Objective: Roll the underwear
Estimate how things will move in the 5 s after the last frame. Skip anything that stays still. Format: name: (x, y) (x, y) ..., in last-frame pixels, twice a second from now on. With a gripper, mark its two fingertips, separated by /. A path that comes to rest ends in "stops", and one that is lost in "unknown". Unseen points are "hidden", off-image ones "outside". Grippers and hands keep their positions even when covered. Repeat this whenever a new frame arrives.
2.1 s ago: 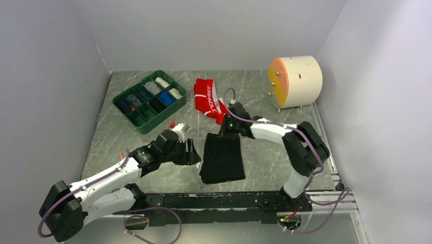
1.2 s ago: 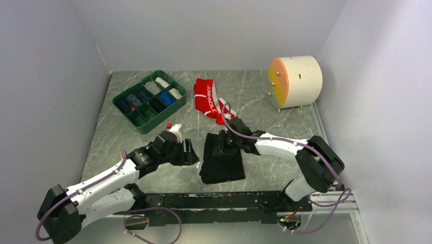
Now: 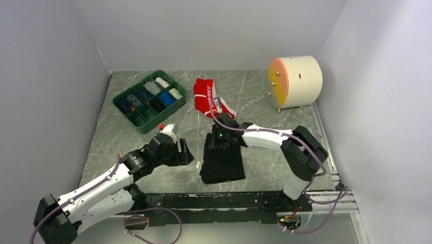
robot's left gripper: (181, 158)/(193, 157) (179, 157)/(194, 156) (179, 157)/(194, 156) (185, 156)/(199, 156) (207, 159)/(219, 164) (216, 165)/(229, 170) (216, 164)/(229, 170) (225, 161)/(238, 168) (239, 166)/(251, 177) (242, 168)/(253, 180) (238, 169)/(248, 179)
robot's right gripper: (210, 147)/(212, 147) (210, 155)/(212, 155) (218, 164)/(221, 164) (220, 159)/(229, 160) (242, 142)/(253, 147) (237, 135)/(244, 139) (236, 136)/(239, 138) (238, 137)/(239, 138) stops

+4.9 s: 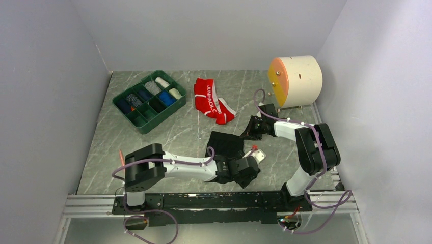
robot's left gripper: (238, 169)/(248, 179) (239, 173)/(246, 181) (241, 174)/(247, 180) (242, 176)/(244, 178) (243, 178)/(243, 178) (240, 174)/(240, 174) (228, 172)/(228, 172) (216, 171)/(216, 171) (210, 170)/(210, 170) (206, 172)/(206, 172) (204, 175)/(204, 175)
robot's right gripper: (241, 137)/(242, 137) (241, 137)/(242, 138) (241, 137)/(241, 138) (241, 138)/(241, 138) (242, 139)/(242, 140) (242, 135)/(243, 135) (233, 132)/(234, 132) (222, 132)/(222, 133) (217, 135)/(217, 136) stops

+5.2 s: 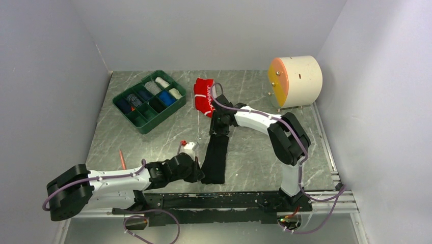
black underwear: (215, 159) (215, 159) (215, 159) (215, 159) (214, 159) (214, 159) (213, 159) (212, 159) (206, 158) (201, 158) (202, 157)
robot's left gripper: (204, 175)/(204, 175) (205, 175)/(205, 175) (203, 175)/(205, 175) (193, 166)/(207, 169) (186, 151)/(203, 152) (173, 142)/(188, 139) (169, 146)/(184, 143) (168, 149)/(183, 146) (156, 135)/(173, 131) (161, 144)/(176, 138) (172, 167)/(184, 159)
robot's right gripper: (210, 134)/(216, 135) (212, 137)/(214, 137) (209, 139)/(214, 140) (217, 144)/(232, 146) (222, 162)/(235, 167) (214, 167)/(227, 172) (207, 170)/(221, 174) (209, 173)/(223, 177) (176, 172)/(190, 173) (197, 144)/(211, 145) (198, 131)/(211, 129)

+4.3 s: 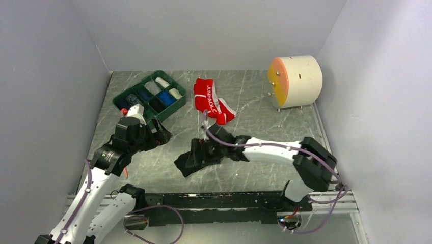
robot's left gripper: (155, 140)/(171, 134) (170, 166)/(183, 158) (173, 167)/(186, 159) (176, 162)/(188, 154) (179, 157)/(190, 149) (183, 149)/(194, 143) (182, 146)/(195, 141) (172, 163)/(185, 157) (187, 152)/(199, 147) (195, 134)/(208, 131) (177, 137)/(191, 135)
robot's right gripper: (187, 165)/(202, 164) (199, 130)/(213, 130) (194, 131)/(206, 127) (200, 132)/(211, 129) (206, 138)/(217, 135) (211, 144)/(221, 142) (218, 149)/(230, 147) (204, 146)/(216, 141) (212, 153)/(223, 150) (222, 165)/(232, 164) (224, 167)/(229, 168)

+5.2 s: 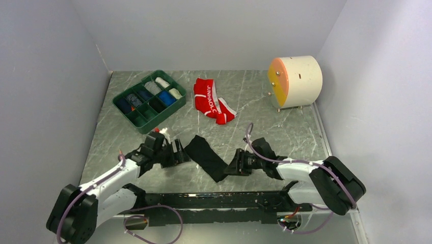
robot's left gripper: (177, 162)/(190, 158) (190, 153)/(202, 149) (196, 143)/(208, 140) (196, 136)/(209, 133) (182, 151)/(196, 149) (180, 163)/(193, 160) (182, 164)/(194, 161) (193, 172)/(201, 169) (198, 172)/(202, 169) stops
robot's right gripper: (224, 172)/(229, 174) (223, 167)/(233, 170) (222, 166)/(228, 168) (211, 170)/(218, 175) (210, 166)/(217, 172) (212, 168)/(214, 170) (214, 169)/(215, 170) (213, 170)/(214, 170) (213, 169)/(214, 170) (214, 168)/(216, 170) (211, 152)/(217, 149)

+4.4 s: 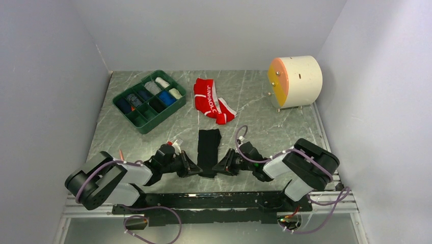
robot's left gripper: (201, 171)/(201, 171) (199, 170)/(199, 170) (198, 170)/(198, 170) (198, 170)/(198, 170) (198, 170)/(198, 170) (198, 170)/(198, 169) (192, 170)/(201, 166) (194, 172)/(199, 168) (195, 171)/(195, 171) (195, 171)/(196, 171) (192, 172)/(200, 166)
robot's right gripper: (213, 168)/(215, 170) (212, 153)/(218, 151) (209, 175)/(209, 165) (213, 182)/(211, 171) (209, 178)/(208, 171) (208, 172)/(208, 172) (207, 171)/(207, 171) (206, 175)/(206, 174) (207, 182)/(205, 171) (205, 174)/(205, 173) (205, 171)/(205, 170)

